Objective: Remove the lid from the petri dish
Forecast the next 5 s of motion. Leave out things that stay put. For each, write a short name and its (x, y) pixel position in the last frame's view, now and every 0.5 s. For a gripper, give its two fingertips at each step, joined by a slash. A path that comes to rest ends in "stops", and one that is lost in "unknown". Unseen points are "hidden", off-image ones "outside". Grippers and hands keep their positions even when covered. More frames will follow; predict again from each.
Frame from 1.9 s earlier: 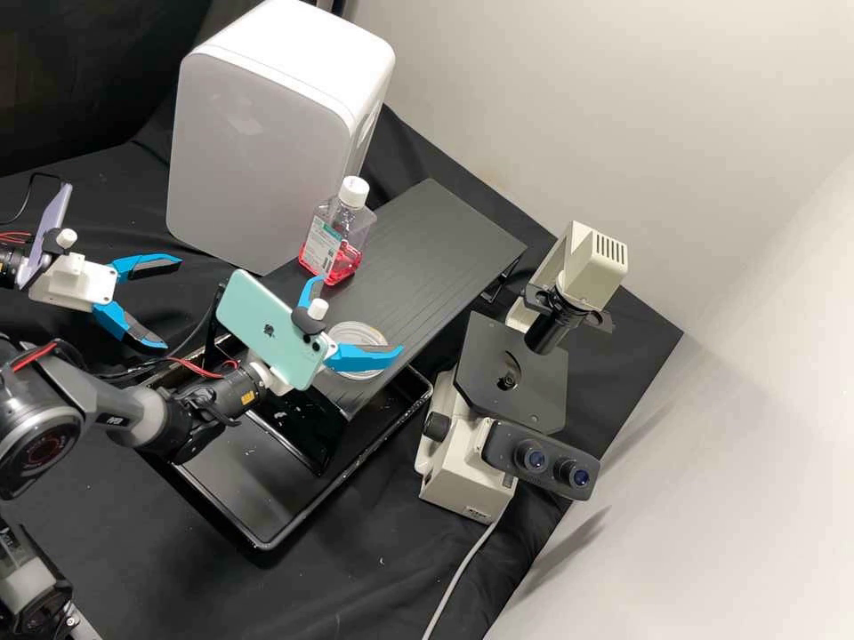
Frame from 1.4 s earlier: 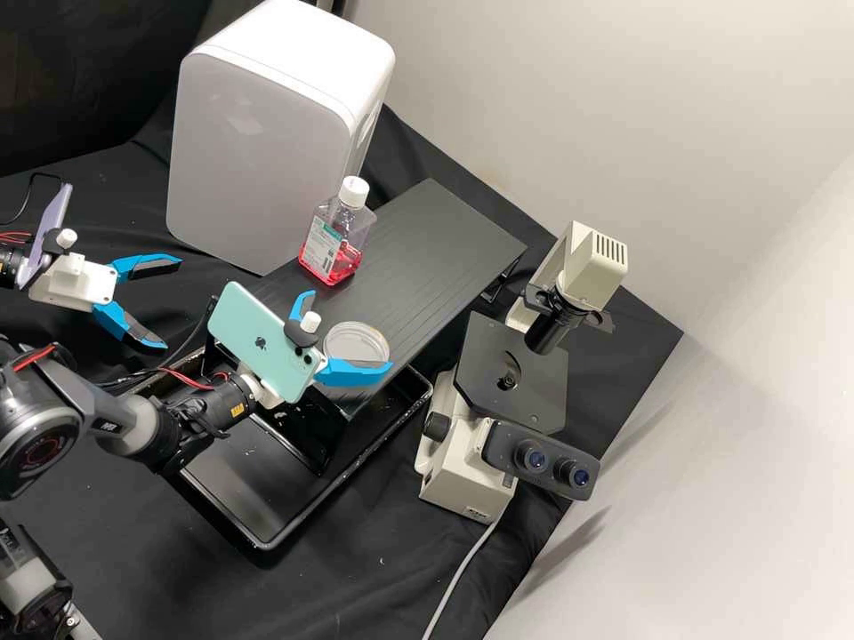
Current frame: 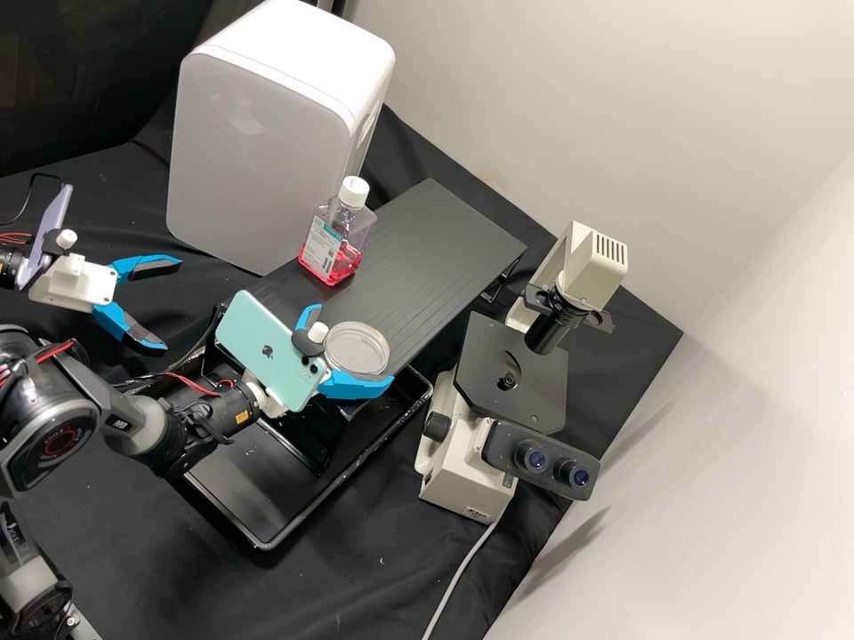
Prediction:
robot's right gripper: (380, 369)/(330, 318) (380, 370)/(330, 319) (380, 370)/(330, 319) (391, 367)/(342, 309) (377, 367)/(327, 312) (381, 382)/(312, 308) (391, 386)/(324, 307) (392, 384)/(326, 305) (388, 385)/(321, 308) (382, 372)/(334, 316) (382, 372)/(334, 316)

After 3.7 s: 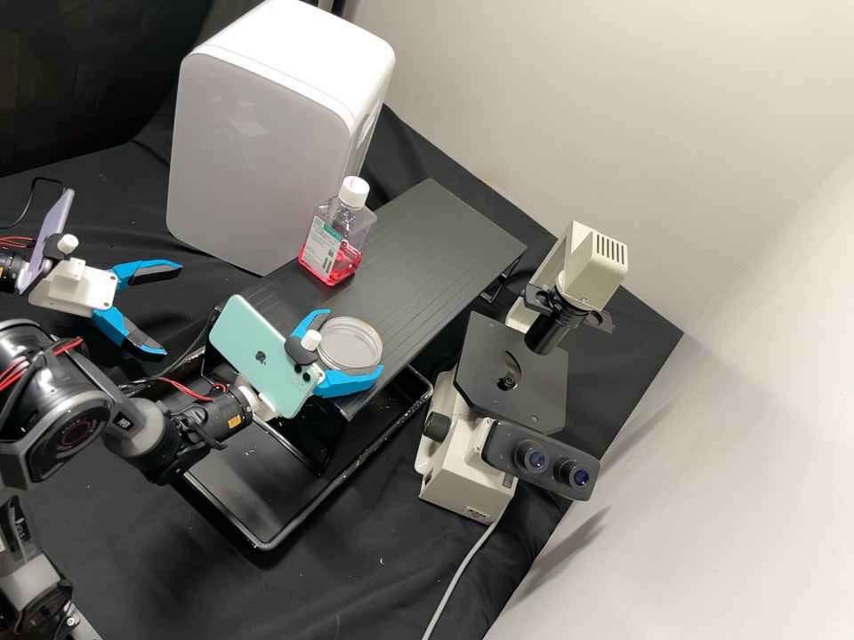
robot's right gripper: (382, 384)/(313, 310) (392, 387)/(326, 308) (390, 386)/(323, 307) (382, 372)/(334, 316) (382, 372)/(334, 316) (388, 385)/(321, 307) (388, 385)/(321, 307) (385, 381)/(318, 305) (382, 376)/(314, 303) (376, 364)/(327, 311) (377, 365)/(328, 312)

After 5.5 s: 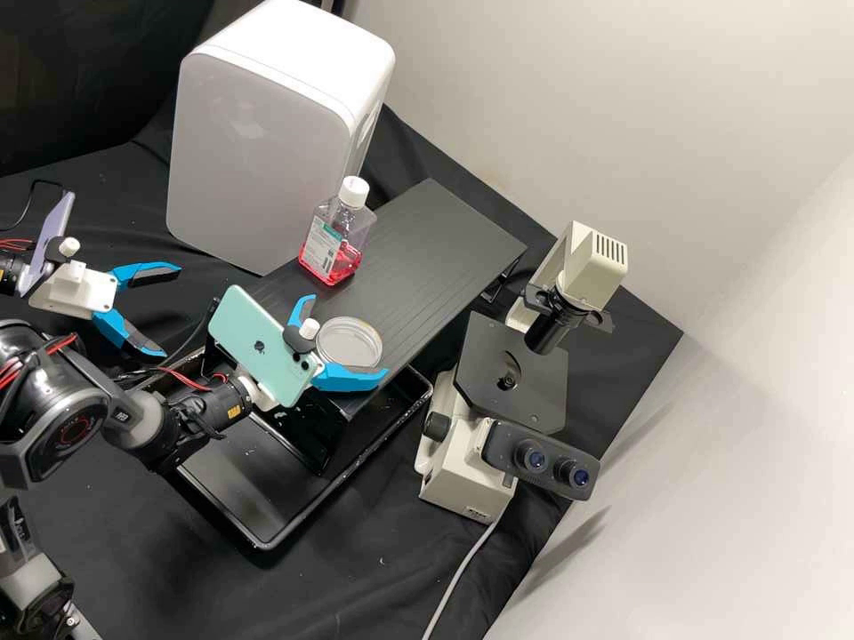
clear petri dish lid: (348, 343) (348, 343) (348, 343) (350, 341) (350, 341) (350, 341) (355, 340) (357, 337) (353, 331) (328, 307) (317, 302)
robot's right gripper: (381, 374)/(311, 302) (376, 364)/(327, 311) (376, 364)/(327, 311) (377, 366)/(328, 312) (380, 368)/(332, 313) (385, 365)/(336, 307) (370, 343)/(317, 287) (348, 323)/(290, 273) (338, 313)/(278, 269) (338, 319)/(279, 275) (348, 332)/(267, 272)

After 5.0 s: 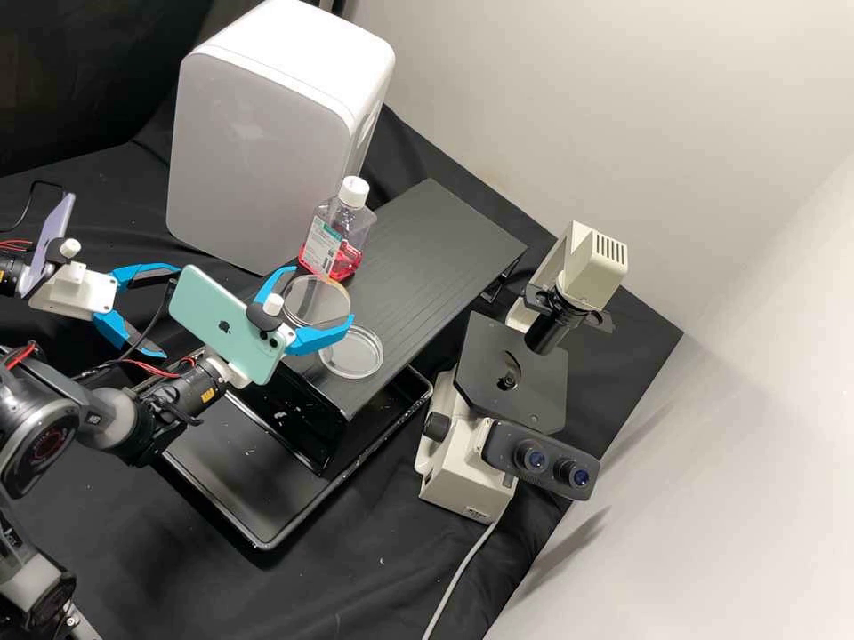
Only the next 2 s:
robot's right gripper: (347, 322)/(289, 273) (338, 314)/(278, 270) (339, 319)/(280, 275) (348, 332)/(267, 272) (358, 336)/(279, 271)

